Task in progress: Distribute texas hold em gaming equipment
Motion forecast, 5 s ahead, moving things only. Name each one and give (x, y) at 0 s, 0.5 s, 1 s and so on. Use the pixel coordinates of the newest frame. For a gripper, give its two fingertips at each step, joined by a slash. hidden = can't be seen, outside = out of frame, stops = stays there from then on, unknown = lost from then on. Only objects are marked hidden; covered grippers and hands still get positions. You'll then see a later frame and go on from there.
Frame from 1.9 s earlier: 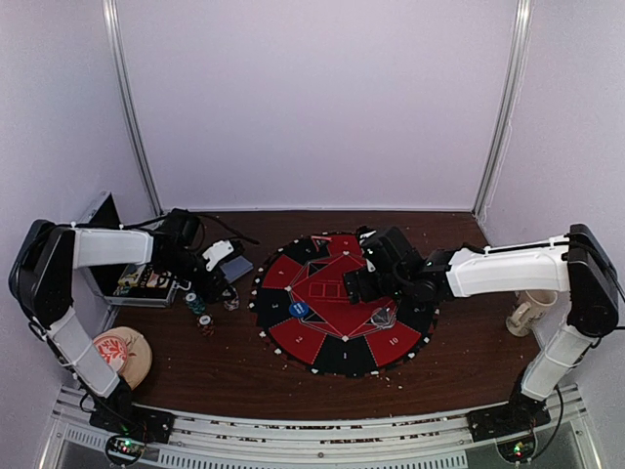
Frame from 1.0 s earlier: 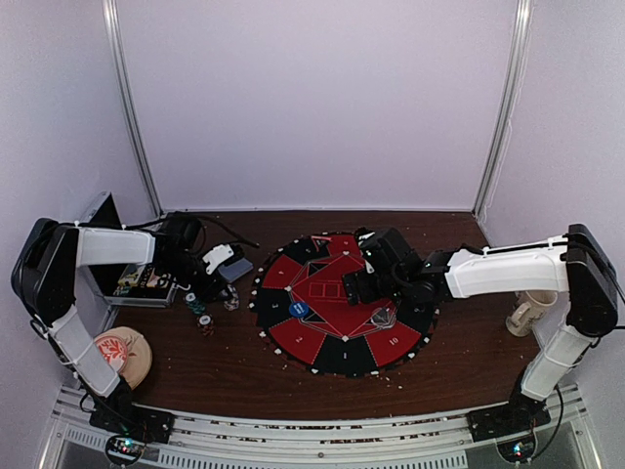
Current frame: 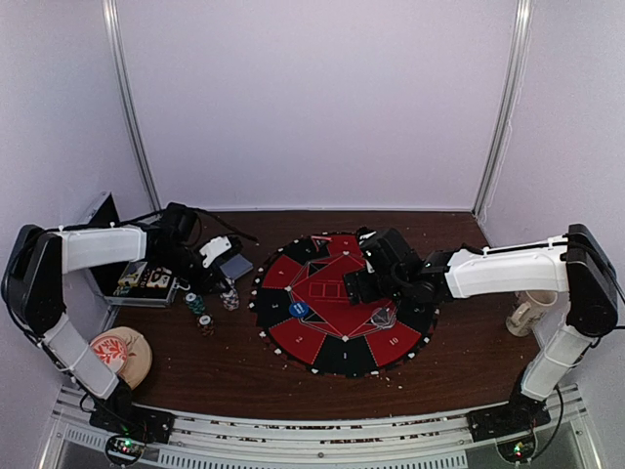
white and blue poker chip stack: (226, 285) (253, 293) (266, 295) stops
left gripper: (221, 291)/(230, 282) (248, 300)/(258, 289) (262, 302)/(270, 290) (264, 297)/(272, 286) (262, 298)/(273, 285) (252, 286)/(267, 273) (227, 283)/(244, 272) (214, 292)/(231, 283) (219, 299)/(235, 291) (222, 305)/(236, 296) (223, 304)/(235, 293)

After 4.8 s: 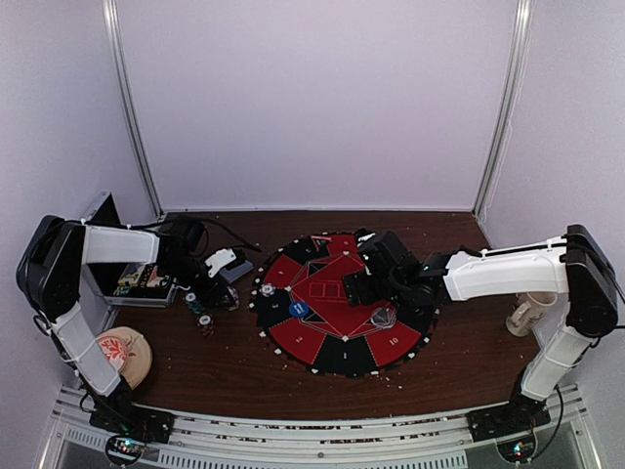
white and blue poker chip stack: (229, 296) (229, 295) (229, 293) (228, 285) (276, 270) (321, 277) (341, 291) (343, 296) (343, 296) hidden hidden
left gripper: (223, 305)/(235, 294) (223, 302)/(234, 292) (224, 300)/(233, 290) (223, 292)/(232, 283) (272, 277)/(281, 266) (318, 283)/(324, 272) (339, 298)/(344, 286) (339, 301)/(346, 288) (276, 281)/(289, 271) (237, 274)/(254, 263) (231, 278)/(248, 265)
right gripper: (350, 304)/(344, 279) (350, 305)/(344, 281) (351, 307)/(344, 282) (351, 307)/(344, 282) (374, 290)/(370, 265) (399, 275)/(398, 249) (405, 269)/(406, 243) (396, 269)/(397, 242) (354, 276)/(351, 251) (331, 290)/(326, 266) (329, 306)/(324, 284)

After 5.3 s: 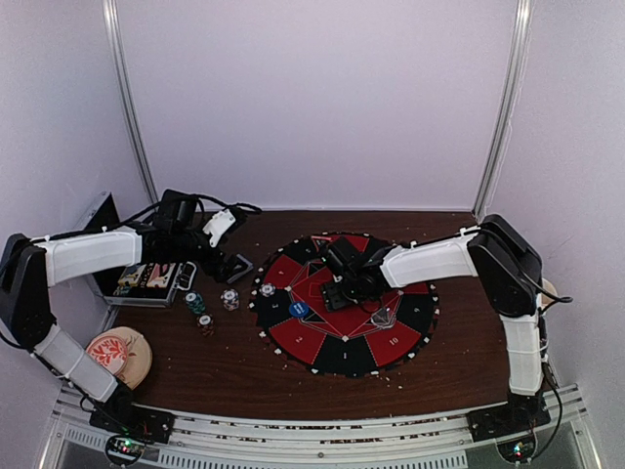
right gripper: (328, 310)/(323, 287) (329, 310)/(324, 288) (332, 310)/(327, 288) (335, 310)/(330, 288) (337, 310)/(332, 288) (340, 311)/(335, 289) (342, 311)/(338, 291) (344, 310)/(340, 293) (347, 305)/(343, 289) (377, 277)/(375, 261) (393, 269)/(393, 253)

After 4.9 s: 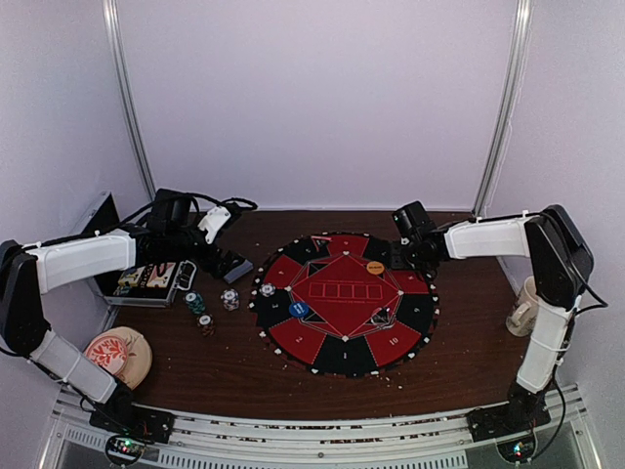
left gripper: (226, 275)/(243, 260) (226, 275)/(243, 260) (226, 275)/(243, 260) (226, 275)/(243, 260) (226, 275)/(243, 260) (226, 275)/(243, 260) (226, 275)/(243, 260) (226, 275)/(243, 260) (224, 275)/(242, 261) (219, 278)/(237, 265) (216, 286)/(234, 274)
right gripper: (393, 268)/(393, 252) (396, 271)/(396, 256) (394, 274)/(394, 259) (390, 275)/(390, 261) (389, 276)/(389, 260) (387, 276)/(387, 259) (386, 276)/(385, 257) (384, 276)/(383, 255) (379, 280)/(378, 257) (370, 293)/(365, 269) (358, 302)/(352, 278)

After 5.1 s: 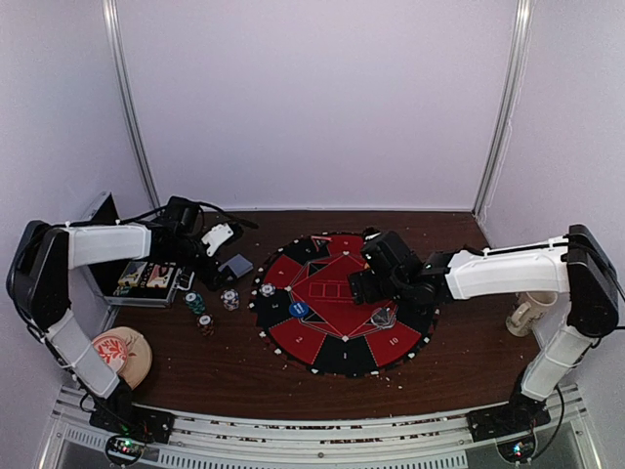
white and blue poker chip stack: (230, 298) (230, 298) (230, 298) (230, 298) (230, 298) (230, 298) (229, 292) (249, 286) (303, 301) (353, 327) (377, 339)
left gripper: (217, 288)/(234, 277) (219, 300)/(234, 291) (221, 304)/(235, 296) (223, 304)/(235, 296) (224, 304)/(234, 295) (225, 303)/(235, 294) (224, 298)/(233, 288) (245, 293)/(254, 283) (299, 308)/(307, 297) (349, 335)/(356, 322) (375, 347)/(380, 333)
right gripper: (355, 303)/(350, 278) (355, 303)/(349, 279) (354, 305)/(348, 280) (353, 305)/(348, 280) (353, 305)/(348, 280) (353, 305)/(348, 280) (354, 304)/(349, 279) (368, 297)/(364, 272) (400, 284)/(398, 256) (418, 287)/(418, 259) (427, 288)/(427, 261)

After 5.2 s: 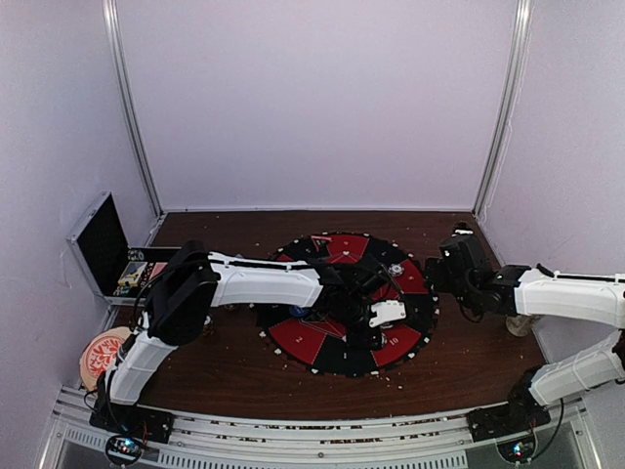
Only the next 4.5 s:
left gripper: (376, 347)/(381, 333) (376, 347)/(381, 333) (375, 348)/(382, 330) (355, 332)/(365, 317) (289, 308)/(304, 296) (199, 287)/(216, 276) (186, 295)/(204, 286) (182, 305)/(201, 295) stops
right gripper: (427, 288)/(427, 261) (426, 288)/(426, 261) (425, 287)/(426, 260) (423, 287)/(424, 260) (418, 292)/(418, 265) (407, 302)/(406, 275) stops

